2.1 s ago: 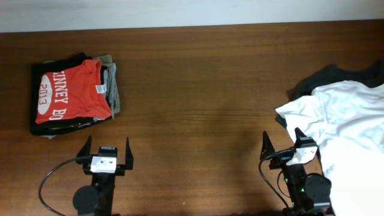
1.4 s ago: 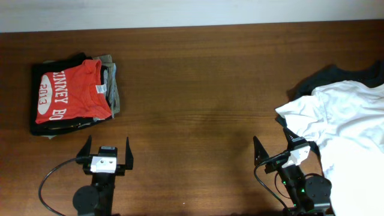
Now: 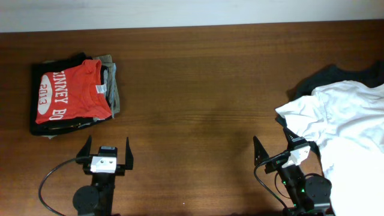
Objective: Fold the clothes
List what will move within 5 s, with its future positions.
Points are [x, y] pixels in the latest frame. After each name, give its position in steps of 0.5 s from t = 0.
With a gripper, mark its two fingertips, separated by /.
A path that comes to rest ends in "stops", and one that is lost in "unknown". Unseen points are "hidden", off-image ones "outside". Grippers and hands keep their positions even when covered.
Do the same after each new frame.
robot's left gripper: [92, 136]/[126, 138] [92, 136]/[126, 138] [92, 136]/[126, 138] [92, 136]/[126, 138] [92, 136]/[126, 138] [92, 136]/[126, 138] [92, 136]/[126, 138] [92, 136]/[126, 138] [95, 130]/[131, 135] [86, 85]/[121, 91] [102, 85]/[132, 90]
robot's right gripper: [256, 137]/[284, 128] [256, 137]/[284, 128] [256, 137]/[284, 128] [256, 137]/[284, 128] [256, 137]/[284, 128] [256, 137]/[284, 128] [256, 137]/[284, 128] [256, 137]/[284, 128] [254, 139]/[280, 128] [264, 97]/[294, 101] [280, 111]/[299, 118]

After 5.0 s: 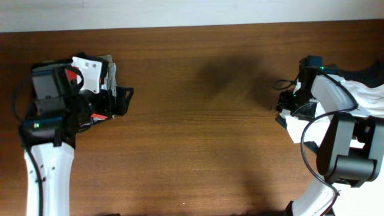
white t-shirt: [351, 141] [351, 141] [350, 132] [303, 135] [273, 142] [261, 141] [213, 137] stops
black Nike t-shirt: [348, 135] [348, 135] [348, 135] [344, 135] [342, 135] [340, 135] [333, 135] [333, 135] [334, 134] [336, 134] [346, 135]
robot's left gripper: [102, 85]/[132, 90] [104, 87]/[133, 91] [104, 87]/[133, 91] [91, 65]/[124, 72] [172, 87]/[194, 99] [188, 107]/[191, 110] [112, 97]/[125, 97] [120, 91]/[137, 92] [121, 93]/[137, 93] [123, 92]/[143, 93] [123, 92]/[143, 93]
robot's right gripper: [280, 111]/[299, 118] [287, 113]/[296, 116] [300, 97]/[300, 97] [174, 89]/[193, 79] [290, 68]/[322, 71] [289, 79]/[321, 82] [279, 70]/[309, 75] [265, 94]/[280, 99] [304, 105]/[305, 105] [281, 97]/[299, 104] [346, 89]/[346, 89]

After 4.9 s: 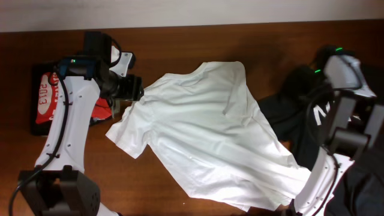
white t-shirt: [212, 136] [212, 136] [205, 132] [200, 125] [217, 120] [217, 120] [213, 130] [209, 128] [193, 123] [186, 121] [186, 121]
black Nike t-shirt: [339, 135] [360, 135] stops
robot's left gripper: [123, 92]/[143, 93] [148, 76]/[168, 86] [164, 82]/[164, 82] [128, 68]/[144, 70] [138, 62]/[157, 67] [137, 140]/[151, 142] [124, 166]/[136, 165] [152, 81]/[168, 88] [123, 90]/[126, 90] [111, 78]/[135, 84] [109, 84]/[135, 90]
robot's right gripper: [304, 107]/[304, 107] [323, 51]/[339, 61] [297, 55]/[316, 61] [263, 128]/[270, 131] [304, 99]/[304, 100] [299, 78]/[309, 83] [295, 97]/[307, 104] [285, 96]/[298, 101] [281, 93]/[294, 99] [262, 133]/[279, 138] [245, 172]/[255, 176]

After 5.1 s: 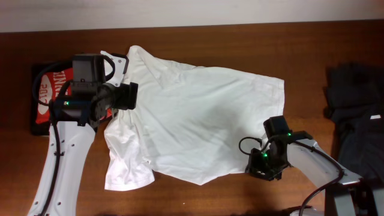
white t-shirt: [186, 121] [194, 122] [202, 120] [209, 117] stops
folded clothes stack with red shirt: [74, 95] [74, 95] [74, 95] [74, 95] [74, 95] [74, 95] [74, 95] [74, 95] [61, 94] [46, 92] [46, 92]
robot's left gripper: [109, 85]/[135, 90] [110, 87]/[136, 92] [113, 88]/[140, 94] [123, 91]/[148, 98] [123, 90]/[148, 97] [118, 84]/[149, 92] [111, 131]/[140, 133] [127, 167]/[127, 167] [98, 89]/[101, 89] [79, 107]/[82, 106] [121, 114]/[137, 113]
robot's right gripper: [246, 172]/[253, 175] [283, 186]/[283, 186] [273, 112]/[284, 121] [282, 86]/[290, 90] [311, 48]/[326, 56] [267, 43]/[291, 47] [270, 100]/[295, 104] [263, 119]/[286, 122] [262, 111]/[286, 115] [261, 105]/[285, 109] [261, 106]/[286, 112]

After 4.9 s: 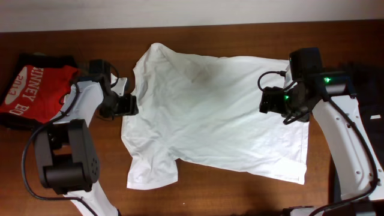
white t-shirt: [214, 115] [196, 121] stops
robot's left gripper: [121, 113]/[138, 111] [101, 130]/[111, 128] [117, 119]/[132, 118] [112, 158]/[119, 156] [119, 162]/[123, 161] [148, 86]/[161, 91] [164, 74]/[177, 81] [170, 44]/[170, 44] [160, 68]/[175, 75] [174, 73]/[177, 76] [161, 40]/[166, 43]
robot's right gripper: [261, 106]/[286, 112] [281, 106]/[305, 117] [273, 141]/[294, 151] [267, 159]/[289, 172] [263, 160]/[283, 174] [265, 123]/[286, 132] stops

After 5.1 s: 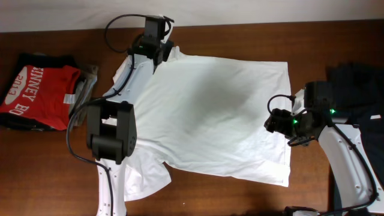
white t-shirt: [196, 119] [196, 119] [196, 119] [196, 119] [196, 119] [196, 119] [195, 116] [195, 116] [197, 113] [200, 109] [200, 108]
robot's left gripper: [150, 38]/[165, 45] [98, 49]/[123, 54] [64, 123]/[89, 117] [110, 172]/[127, 165] [120, 169]/[120, 169] [116, 157]/[116, 157] [108, 150]/[108, 150] [107, 151]/[107, 151] [108, 153]/[108, 153] [111, 153]/[111, 153] [121, 104]/[134, 102]
robot's right gripper: [266, 125]/[287, 133] [278, 136]/[304, 147] [278, 159]/[303, 178] [285, 161]/[302, 185] [282, 167]/[298, 191] [282, 184]/[282, 184] [300, 159]/[301, 161] [270, 183]/[280, 197] [287, 173]/[287, 173] [307, 149]/[307, 149] [282, 103]/[288, 110]

